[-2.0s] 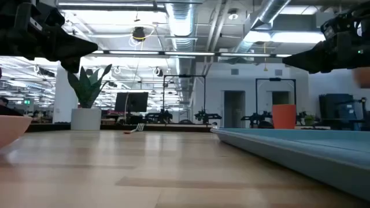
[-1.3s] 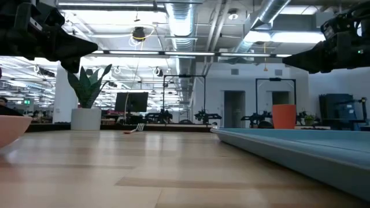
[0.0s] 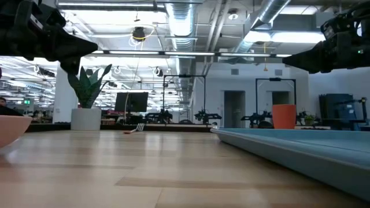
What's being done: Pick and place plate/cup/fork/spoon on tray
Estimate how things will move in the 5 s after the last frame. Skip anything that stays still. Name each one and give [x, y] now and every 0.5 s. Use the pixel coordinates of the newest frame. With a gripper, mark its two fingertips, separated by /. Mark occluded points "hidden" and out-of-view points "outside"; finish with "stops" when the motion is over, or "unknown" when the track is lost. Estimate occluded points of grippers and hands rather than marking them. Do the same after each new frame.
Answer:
robot's left gripper: [97, 49]/[97, 49] [99, 50]/[99, 50] [100, 45]/[100, 45] [131, 58]/[131, 58] [169, 73]/[169, 73] [191, 90]/[191, 90] [193, 86]/[193, 86] [205, 70]/[205, 70] [220, 91]/[220, 91] [223, 93]/[223, 91] [226, 101]/[226, 95]

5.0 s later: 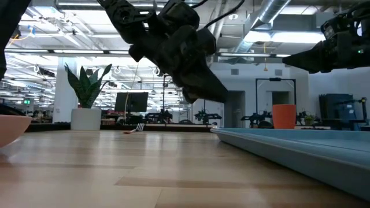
blue tray: [314, 150] [314, 151] [314, 152] [313, 153] [313, 153] [313, 153] [299, 154] [228, 161] [212, 161] [218, 153] [226, 143]
robot's left gripper: [226, 101]/[226, 95] [232, 119]/[238, 116] [234, 129]/[241, 130] [221, 120]/[227, 121] [216, 128]/[220, 127] [215, 129]/[219, 127] [219, 138]/[224, 136] [220, 137]/[221, 136] [218, 135]/[219, 134] [216, 121]/[217, 121] [204, 108]/[205, 107]

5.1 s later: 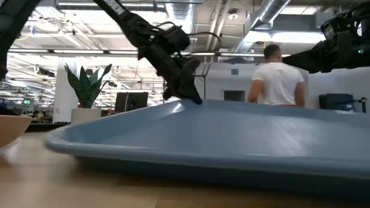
blue tray: [228, 142] [227, 127] [206, 123] [192, 124] [191, 124] [191, 123] [191, 122] [191, 122] [198, 123] [234, 134] [238, 132]
robot's left gripper: [199, 104]/[200, 103] [164, 89]/[164, 89] [128, 81]/[129, 81] [122, 83]/[123, 82] [122, 83]/[122, 82] [123, 81]/[123, 81] [122, 81]/[123, 80] [122, 81]/[123, 80] [121, 83]/[123, 81] [117, 85]/[121, 82] [118, 85]/[121, 81]
robot's right gripper: [284, 63]/[283, 63] [284, 63]/[283, 63] [284, 61]/[283, 63] [285, 43]/[284, 45] [283, 73]/[283, 77] [288, 93]/[290, 110] [286, 103]/[290, 117] [277, 119]/[283, 128] [280, 119]/[281, 121] [278, 106]/[279, 107] [264, 100]/[264, 100]

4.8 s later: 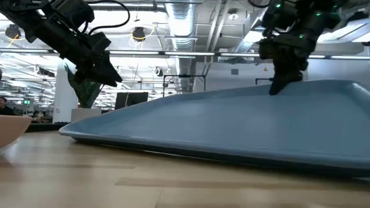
blue tray: [249, 129] [223, 135] [215, 138] [206, 141] [199, 143] stops
pink bowl: [9, 130] [7, 128] [5, 126] [3, 125] [1, 123] stops
robot's left gripper: [117, 85]/[121, 82] [118, 84]/[121, 82] [119, 84]/[121, 81] [120, 83]/[121, 81] [120, 83]/[121, 82] [120, 83]/[121, 82] [115, 110]/[115, 110] [118, 125]/[118, 125] stops
robot's right gripper: [272, 96]/[272, 97] [252, 111]/[251, 111] [234, 122]/[233, 121] [231, 124]/[229, 124] [233, 136]/[230, 135] [228, 130]/[225, 128] [258, 125]/[258, 125] [280, 135]/[279, 135] [285, 136]/[285, 136] [293, 137]/[293, 137] [313, 143]/[313, 143]

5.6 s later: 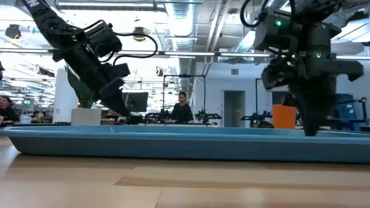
fork with red handle: [135, 129] [135, 129] [135, 129] [135, 129] [135, 129] [136, 126] [140, 109] [133, 100] [110, 110] [96, 120] [97, 128]
robot's left gripper: [127, 116]/[128, 116] [130, 108]/[131, 107] [137, 112]/[142, 112] [130, 127]/[137, 128] [131, 132]/[134, 132] [133, 132]/[133, 132] [147, 106]/[147, 106] [152, 90]/[152, 90] [112, 99]/[112, 99] [115, 116]/[115, 116] [114, 128]/[114, 128]
robot's right gripper: [307, 134]/[306, 135] [240, 104]/[240, 104] [224, 78]/[224, 78] [233, 73]/[233, 73] [233, 72]/[232, 72] [233, 71]/[233, 72] [237, 78]/[237, 79] [238, 79]/[238, 79] [236, 72]/[236, 72] [236, 68]/[236, 68] [236, 67]/[236, 67]

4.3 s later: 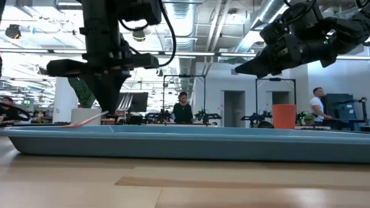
fork with red handle: [95, 117] [96, 125] [97, 132] [94, 133] [92, 132] [95, 133] [94, 134] stops
robot's left gripper: [110, 114]/[110, 114] [116, 119]/[116, 119] [107, 133]/[107, 133] [105, 133]/[105, 133] [101, 133]/[102, 133] [106, 133]/[107, 133] [103, 133]/[106, 133] [104, 132]/[106, 132] [102, 126]/[103, 127] [138, 96]/[138, 96] [169, 61]/[169, 61]
robot's right gripper: [236, 69]/[236, 69] [236, 66]/[236, 67] [237, 68]/[237, 68] [237, 68]/[237, 68] [237, 68]/[237, 68] [237, 68]/[237, 68] [237, 68]/[237, 69] [237, 69]/[237, 69] [238, 70]/[237, 70] [239, 85]/[239, 86] [229, 58]/[229, 58]

